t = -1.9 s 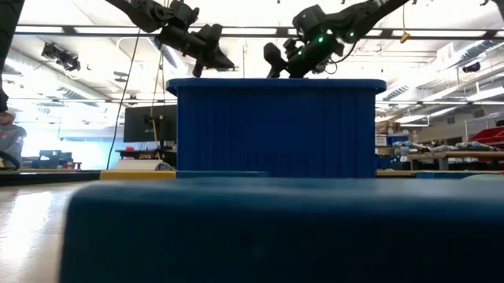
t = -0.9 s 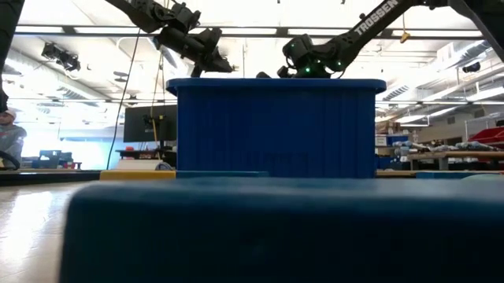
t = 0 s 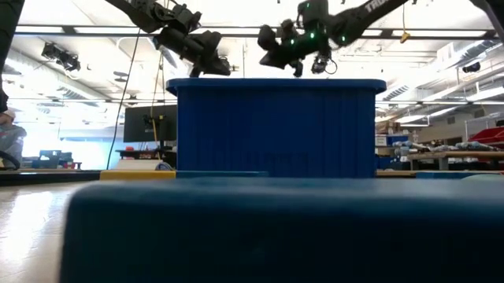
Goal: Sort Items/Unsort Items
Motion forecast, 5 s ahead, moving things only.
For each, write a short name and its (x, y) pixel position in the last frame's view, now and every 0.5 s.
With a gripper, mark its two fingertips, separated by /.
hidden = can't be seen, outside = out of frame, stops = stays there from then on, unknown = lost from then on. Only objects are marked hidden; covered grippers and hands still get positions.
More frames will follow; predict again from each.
robot's left gripper: (230, 74)/(230, 74) (229, 75)/(229, 74) (230, 71)/(230, 70) (217, 87)/(218, 87) (208, 105)/(208, 105) (209, 104)/(209, 105) (214, 66)/(214, 66) (219, 72)/(219, 72) (212, 75)/(214, 74) (212, 94)/(212, 93) (215, 92)/(215, 92)
robot's right gripper: (260, 62)/(261, 63) (279, 84)/(279, 84) (280, 90)/(280, 90) (282, 84)/(282, 84) (278, 83)/(278, 83) (273, 82)/(273, 82) stops

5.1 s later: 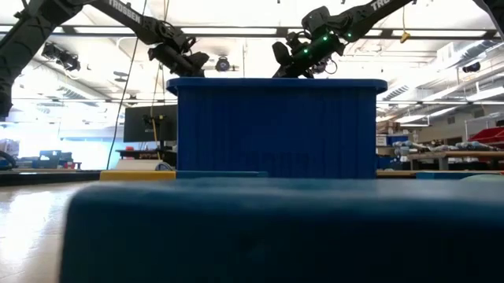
blue plastic bin: (277, 128) (279, 127) (280, 127) (280, 127) (281, 127) (288, 126) (292, 126) stops
robot's left gripper: (215, 92)/(215, 92) (219, 81)/(219, 81) (212, 74)/(215, 70) (208, 88)/(212, 85) (219, 90)/(221, 87) (218, 86)/(218, 85) (217, 86)/(217, 86) stops
robot's right gripper: (271, 80)/(271, 81) (271, 80)/(272, 81) (270, 80)/(271, 80) (270, 79)/(271, 80) (270, 80)/(271, 80) (271, 80)/(272, 81) (279, 73)/(279, 73) (307, 54)/(307, 54) (311, 78)/(311, 78) stops

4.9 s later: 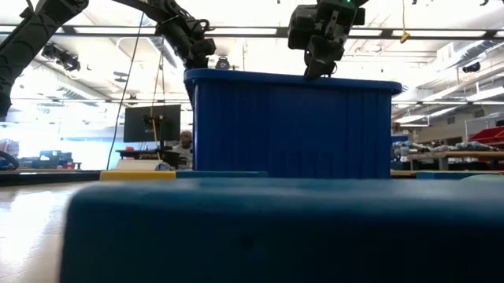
blue plastic bin: (292, 126) (292, 126) (291, 126) (286, 127) (281, 128) (276, 129) (269, 130) (265, 129) (262, 129) stops
robot's left gripper: (215, 84)/(215, 84) (214, 84)/(214, 83) (215, 82)/(215, 82) (211, 88)/(212, 88) (211, 89)/(211, 89) (211, 88)/(211, 88) (210, 88)/(211, 88) (211, 87)/(211, 87) (214, 89)/(214, 89) (216, 92)/(216, 92) (211, 96)/(211, 96)

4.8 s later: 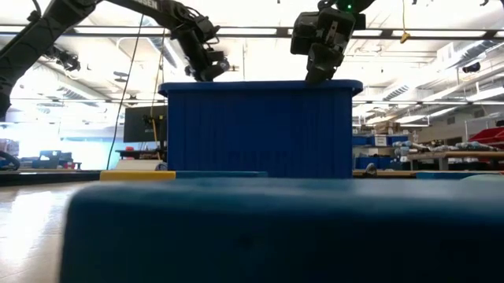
robot's left gripper: (213, 95)/(213, 95) (208, 96)/(209, 96) (199, 78)/(203, 80) (234, 58)/(234, 58) (244, 83)/(244, 83) (247, 89)/(247, 89) (247, 94)/(247, 94) (248, 97)/(248, 97) (245, 85)/(245, 84) (238, 77)/(238, 77) (240, 63)/(240, 63)
robot's right gripper: (310, 84)/(310, 84) (310, 83)/(310, 85) (312, 72)/(311, 79) (289, 46)/(289, 46) (292, 70)/(292, 70) (294, 84)/(294, 84) (296, 91)/(296, 91) (291, 93)/(291, 93) (280, 79)/(280, 79) (301, 100)/(301, 100) (307, 98)/(307, 98)

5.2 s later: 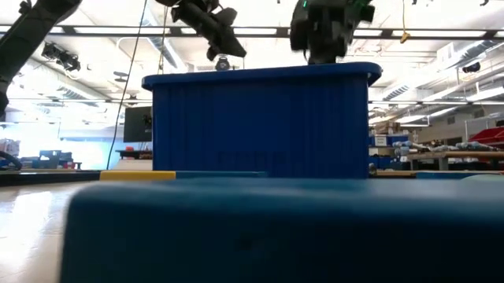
blue plastic bin: (262, 123) (262, 123) (262, 123) (262, 123) (262, 123) (267, 124) (272, 125) stops
gray slotted divider: hidden hidden hidden hidden hidden hidden (268, 46) (266, 10) (266, 1) hidden hidden
robot's left gripper: (245, 55)/(246, 53) (255, 62)/(259, 59) (261, 82)/(265, 79) (263, 87)/(265, 85) (263, 87)/(264, 87) (262, 65)/(262, 65) (260, 40)/(260, 40) outside outside outside outside
robot's right gripper: (308, 76)/(308, 78) (315, 23)/(315, 32) (323, 22)/(324, 32) (324, 26)/(325, 35) (324, 26)/(325, 35) (324, 26)/(325, 35) (318, 20)/(319, 28) outside/(305, 7) outside outside outside

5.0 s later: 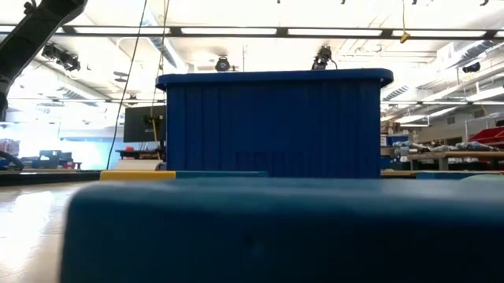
gray slotted divider: hidden hidden (278, 1) (294, 1) (305, 10) (305, 16) (303, 19) (304, 17) (305, 17) (303, 15) (296, 9)
robot's left gripper: outside outside outside outside (226, 19)/(228, 16) (217, 10)/(219, 6) outside outside outside outside outside
robot's right gripper: outside outside outside outside outside (320, 7)/(320, 7) (318, 3)/(318, 3) outside outside (318, 0)/(318, 1) outside

